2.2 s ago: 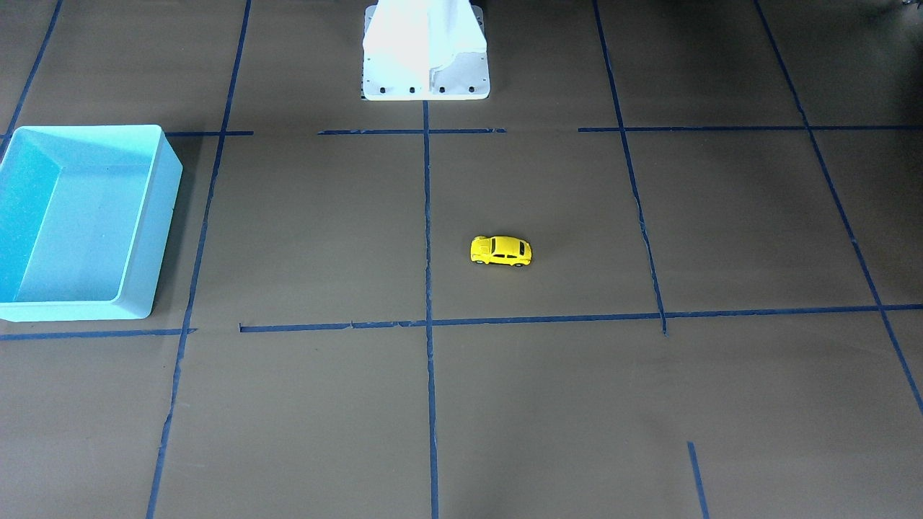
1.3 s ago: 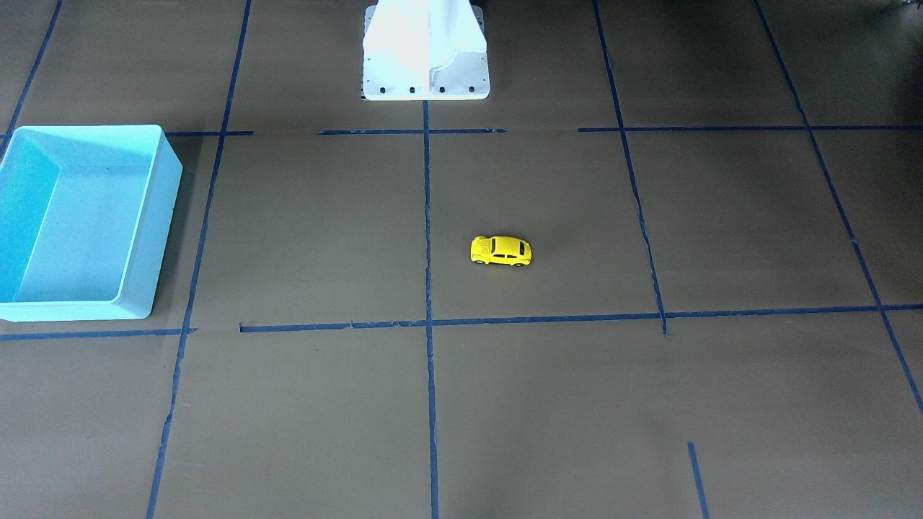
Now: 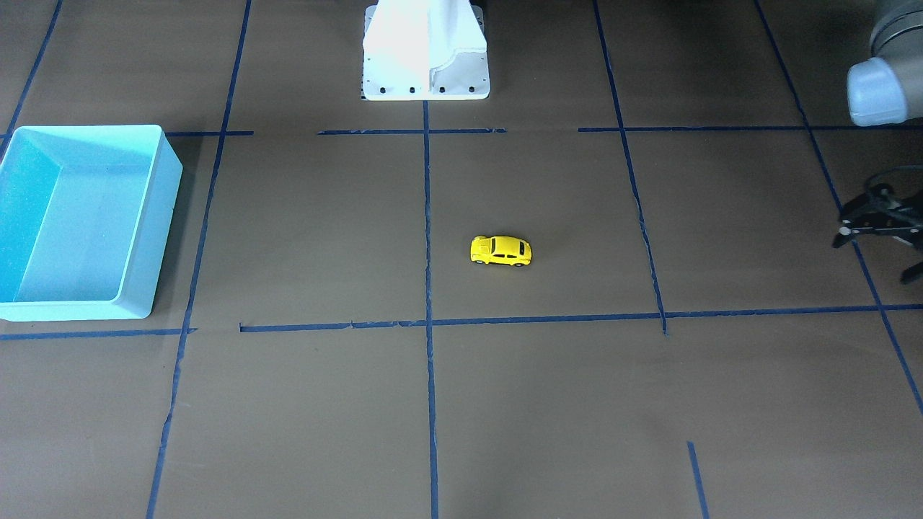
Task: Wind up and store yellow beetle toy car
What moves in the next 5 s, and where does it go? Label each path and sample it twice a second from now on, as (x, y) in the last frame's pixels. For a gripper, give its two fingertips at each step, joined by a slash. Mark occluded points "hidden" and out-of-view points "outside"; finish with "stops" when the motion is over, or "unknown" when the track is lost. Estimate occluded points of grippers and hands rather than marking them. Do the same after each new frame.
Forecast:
robot's left gripper: (871, 289)/(810, 253) (722, 290)/(675, 244) (623, 267)/(590, 217) (544, 267)/(522, 215) (506, 275)/(493, 225) (507, 277)/(500, 228) (508, 269)/(503, 222) (508, 271)/(503, 226) (506, 271)/(501, 226) (500, 271)/(496, 229) (498, 274)/(495, 238)

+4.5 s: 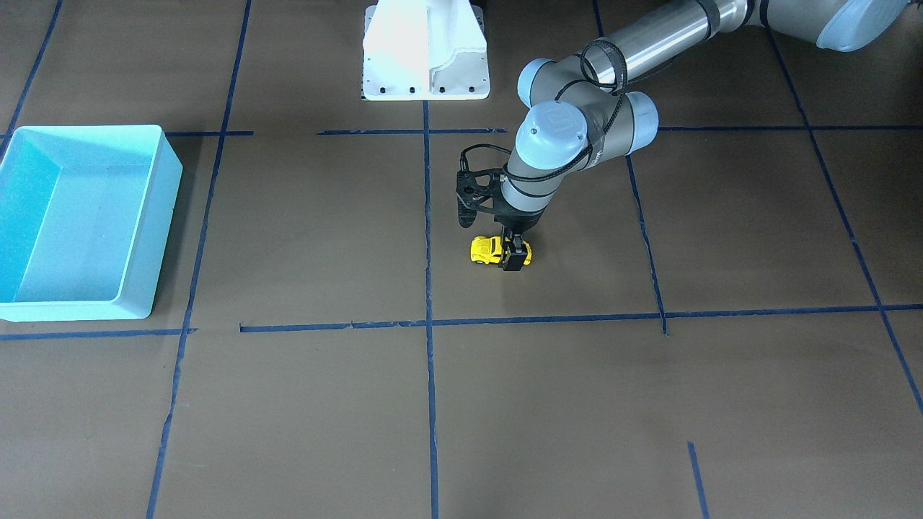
yellow beetle toy car: (500, 251) (500, 251) (493, 247) (471, 235) (449, 224) (444, 223) (440, 223) (440, 224) (451, 227) (462, 231) (476, 229)
robot's left gripper: (500, 271)/(496, 229) (498, 274)/(495, 238) (496, 268)/(494, 246) (478, 263)/(477, 242) (446, 241)/(448, 220) (428, 232)/(429, 211) (428, 237)/(429, 216) (431, 239)/(432, 219) (441, 243)/(441, 222) (459, 245)/(459, 225) (473, 243)/(473, 222)

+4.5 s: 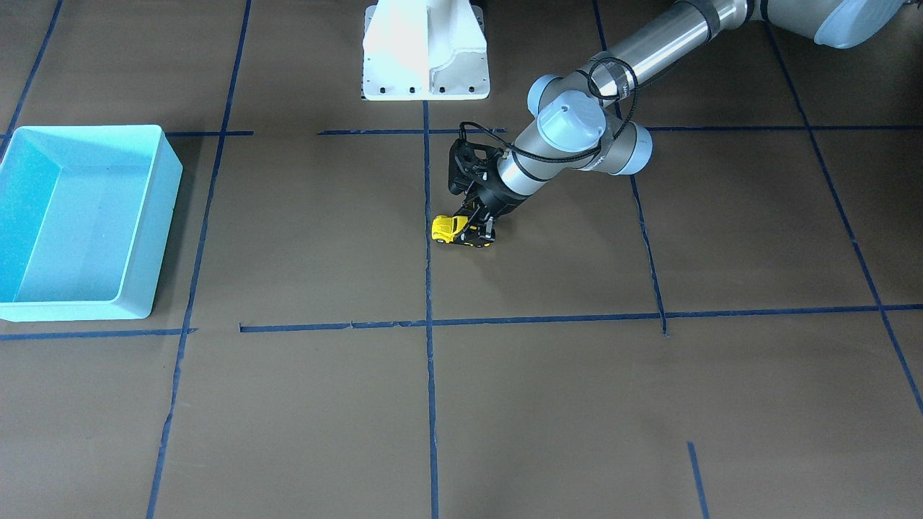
yellow beetle toy car: (463, 231) (477, 229) (491, 227) (498, 226) (489, 224) (399, 222) (301, 221) (217, 221) (208, 221) stops
robot's left gripper: (460, 245)/(460, 225) (474, 242)/(474, 222) (487, 242)/(487, 222) (496, 241)/(495, 221) (499, 245)/(498, 215) (500, 247)/(499, 207) (530, 245)/(525, 202) (613, 231)/(596, 187) (803, 235)/(754, 197) outside/(889, 167) outside
robot's right gripper: outside outside outside outside outside outside outside outside outside outside (65, 150)/(14, 197)

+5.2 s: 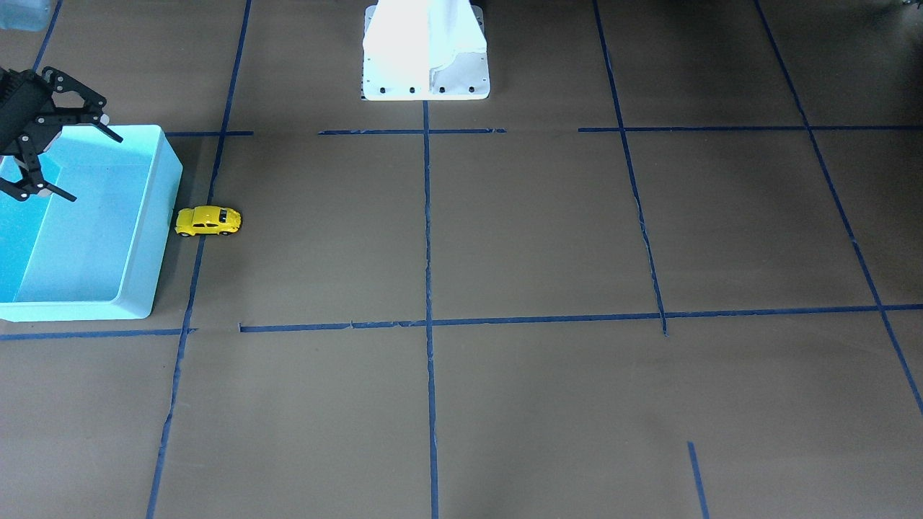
robot's right gripper: (114, 143)/(70, 196) (142, 126)/(103, 183) (186, 123)/(163, 176) (213, 151)/(200, 196) (204, 173)/(196, 216) (205, 179)/(197, 222) (203, 185)/(195, 228) (211, 192)/(204, 234) (213, 195)/(207, 235) (214, 206)/(211, 228) (210, 203)/(207, 224)

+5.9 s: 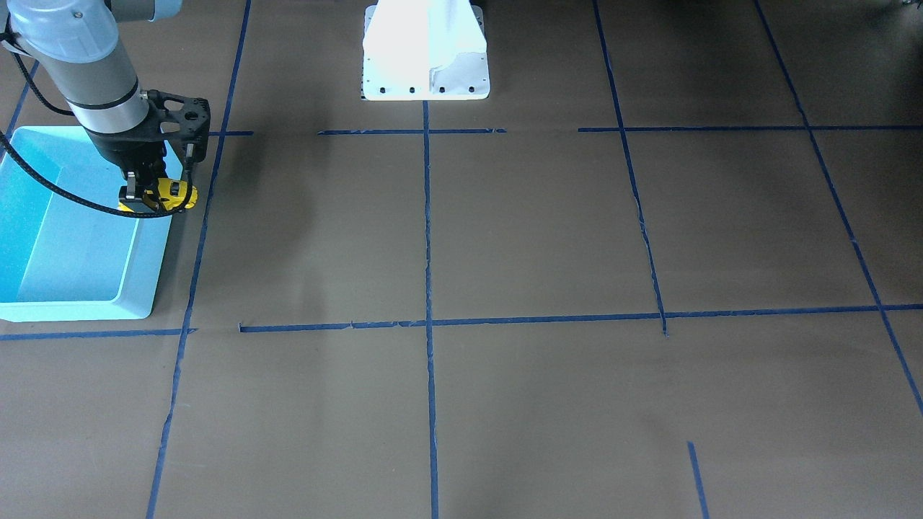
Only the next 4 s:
yellow beetle toy car: (159, 198) (131, 206) (103, 215) (75, 223) (84, 228) (93, 232) stops
robot's right gripper: (168, 187)/(165, 211) (108, 187)/(105, 211) (80, 196)/(77, 220) (78, 211)/(74, 235) (80, 219)/(77, 242) (84, 216)/(81, 244) (86, 202)/(80, 247) (12, 200)/outside outside

